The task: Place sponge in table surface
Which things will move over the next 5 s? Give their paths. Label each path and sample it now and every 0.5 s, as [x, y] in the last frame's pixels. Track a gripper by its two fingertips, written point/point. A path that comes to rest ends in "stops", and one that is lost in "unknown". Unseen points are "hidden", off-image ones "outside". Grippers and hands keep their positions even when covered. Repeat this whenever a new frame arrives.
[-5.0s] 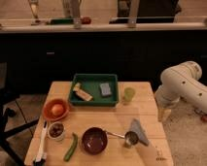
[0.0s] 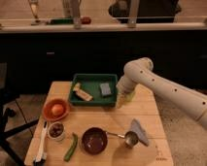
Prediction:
robot's right gripper: [117, 107]/[116, 88] [115, 104]/[114, 85] [112, 102]/[112, 84] [109, 102]/[110, 84] [108, 102]/[109, 84] [108, 102]/[109, 85] [108, 103]/[109, 86] [108, 104]/[109, 87] [109, 103]/[112, 86] [108, 102]/[111, 85] [108, 100]/[111, 82]

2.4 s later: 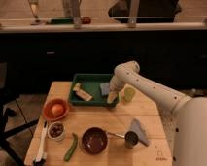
robot's right gripper: [108, 102]/[109, 85] [108, 102]/[109, 85] [108, 103]/[109, 87] [109, 104]/[111, 87] [108, 102]/[112, 85] [108, 100]/[111, 82] [109, 98]/[112, 80] [109, 96]/[112, 78] [108, 97]/[109, 79] [107, 97]/[108, 80] [107, 100]/[107, 83]

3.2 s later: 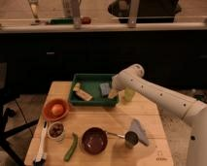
robot's right gripper: [109, 97]/[112, 78] [109, 97]/[110, 79] [107, 97]/[108, 80] [108, 98]/[108, 80] [108, 100]/[108, 83] [107, 101]/[107, 85] [107, 102]/[107, 87] [107, 98]/[107, 91] [108, 95]/[108, 93] [110, 99]/[111, 87] [109, 102]/[112, 84]

